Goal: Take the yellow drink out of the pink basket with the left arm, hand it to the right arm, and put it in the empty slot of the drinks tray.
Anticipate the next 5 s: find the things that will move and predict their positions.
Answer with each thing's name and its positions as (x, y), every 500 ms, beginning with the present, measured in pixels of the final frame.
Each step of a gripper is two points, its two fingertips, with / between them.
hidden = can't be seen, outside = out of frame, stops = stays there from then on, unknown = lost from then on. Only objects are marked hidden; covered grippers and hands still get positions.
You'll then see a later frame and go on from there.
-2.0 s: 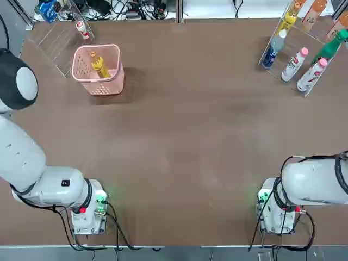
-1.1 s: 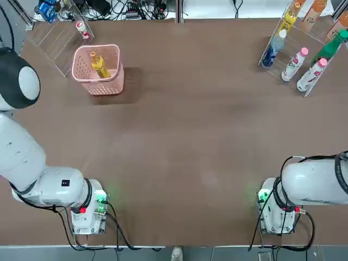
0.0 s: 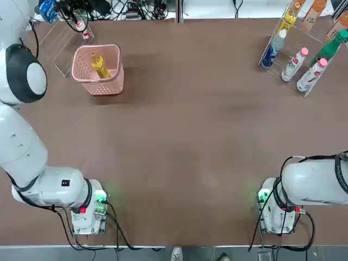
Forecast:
left gripper: (71, 21)/(88, 17) (80, 30)/(97, 27) (86, 43)/(102, 39) (89, 52)/(104, 48) (90, 57)/(105, 53) (89, 59)/(103, 55) (90, 60)/(101, 56) (90, 60)/(100, 57) (91, 59)/(99, 57) stops

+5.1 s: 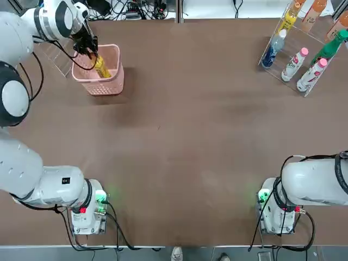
yellow drink bottle: (100, 66) (98, 56) (93, 39) (92, 29) (104, 26) (122, 31) (144, 43) (159, 52) (169, 56) (177, 63) (182, 65)
left gripper: (91, 59)/(97, 57) (87, 46)/(94, 44) (80, 26)/(87, 23) (79, 13)/(86, 11) (91, 8)/(98, 5) (111, 13)/(118, 10) (136, 25)/(144, 23) (152, 35)/(160, 34) (163, 43)/(171, 42) (174, 52)/(181, 52) (178, 54)/(185, 54)

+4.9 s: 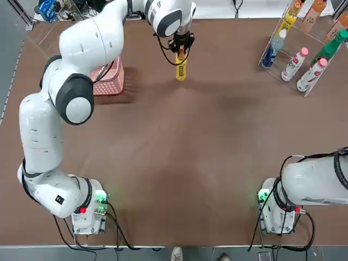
yellow drink bottle: (181, 64) (183, 66) (182, 67) (182, 67) (182, 67) (182, 67) (182, 67) (182, 67) (182, 67) (183, 67) (202, 53)
left gripper: (178, 54)/(185, 54) (180, 56)/(187, 56) (179, 58)/(188, 56) (172, 49)/(186, 45) outside outside outside outside outside outside outside
right gripper: (302, 2)/(324, 1) (295, 6)/(316, 4) (292, 7)/(313, 6) (288, 8)/(308, 6) outside (219, 10)/(237, 8) (186, 35)/(202, 37) (179, 44)/(193, 46) (179, 49)/(190, 51) (179, 54)/(187, 55) (200, 39)/(208, 40)

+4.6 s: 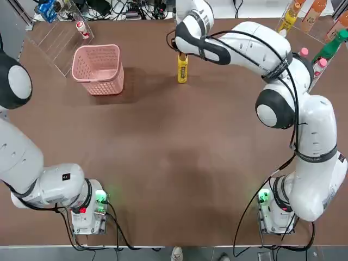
yellow drink bottle: (183, 67) (207, 50) (230, 33) (261, 21) (298, 18) (316, 19) (317, 17) (316, 20) (314, 23) (312, 26) (310, 29)
right gripper: (179, 55)/(186, 56) (206, 35)/(213, 36) (232, 14)/(239, 15) (247, 2)/(255, 3) outside outside outside outside outside (320, 8)/(327, 10) (318, 10)/(325, 12)

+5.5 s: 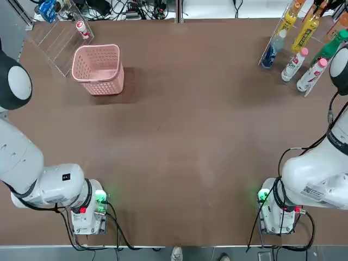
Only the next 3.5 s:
right gripper: (314, 14)/(321, 16) (314, 12)/(321, 15) (312, 15)/(320, 17) (311, 14)/(322, 17) (310, 8)/(327, 13) outside outside outside

